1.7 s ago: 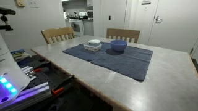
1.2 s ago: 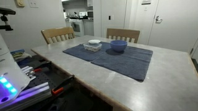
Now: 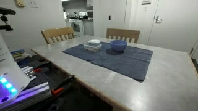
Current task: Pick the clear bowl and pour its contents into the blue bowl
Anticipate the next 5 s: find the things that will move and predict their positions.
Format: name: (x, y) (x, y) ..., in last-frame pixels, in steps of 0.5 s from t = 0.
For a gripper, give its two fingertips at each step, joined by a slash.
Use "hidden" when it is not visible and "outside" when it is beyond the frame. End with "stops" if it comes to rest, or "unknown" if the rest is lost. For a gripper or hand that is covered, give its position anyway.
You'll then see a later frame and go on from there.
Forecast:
gripper: outside outside outside outside (90, 7)/(80, 6) (90, 11)/(81, 10) (92, 15)/(83, 14) (93, 19)/(84, 18) (93, 23)/(85, 22) (95, 28)/(88, 28) (94, 31)/(87, 30)

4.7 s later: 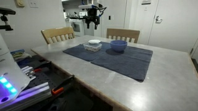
gripper: (96, 29)/(89, 29) (92, 32)/(86, 31) (89, 36)/(83, 34) (89, 39)/(83, 37) (90, 40)/(83, 38) (89, 41)/(82, 39) (89, 45)/(82, 42) (90, 45)/(83, 43) (89, 46)/(85, 44) (88, 45)/(87, 45) (88, 44)/(87, 44)

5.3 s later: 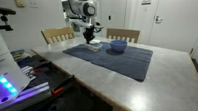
clear plastic container: (93, 47) (93, 46) (92, 46) (93, 44) (94, 41) (97, 38) (101, 35) (103, 33) (104, 32) (104, 32) (106, 31)
brown snack pieces: (93, 48) (92, 48) (92, 48) (92, 46) (93, 43) (96, 40) (100, 37) (103, 35) (103, 35) (104, 34) (106, 33)
gripper: (88, 44)/(87, 44) (88, 43)/(87, 43) (87, 42)/(87, 42) (87, 40)/(87, 40) (89, 38)/(88, 38) (92, 35)/(91, 34) (95, 32)/(94, 32) (97, 30)/(96, 29) stops

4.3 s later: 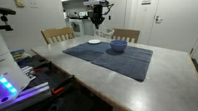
clear plastic container: (104, 32) (105, 31) (107, 30) (109, 29) (110, 29) (111, 29) (112, 31) stops
brown snack pieces: (103, 35) (105, 33) (107, 32) (109, 31) (111, 31) (113, 32) (115, 34) (115, 35) (114, 35) (114, 34) (114, 33)
gripper: (97, 29)/(97, 29) (97, 29)/(97, 29) (99, 28)/(98, 28) (102, 26)/(101, 26) (102, 25)/(101, 25) (105, 26)/(104, 26) (105, 27)/(105, 27) (105, 29)/(104, 28) (105, 30)/(104, 29) (104, 28)/(103, 28) (104, 27)/(103, 26)

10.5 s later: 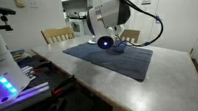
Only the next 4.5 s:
clear plastic container: (115, 31) (116, 31) (116, 31) (117, 31) (117, 32) (114, 33) (110, 35) (106, 36) (104, 35) (102, 34)
gripper: (105, 25)/(104, 25) (106, 25)/(105, 24) (106, 25)/(105, 24) (108, 25)/(107, 25) (108, 27)/(107, 26) (107, 27)/(106, 27) (103, 30)/(102, 29) (99, 32)/(99, 31) (99, 31)/(98, 31) (94, 28)/(93, 28)

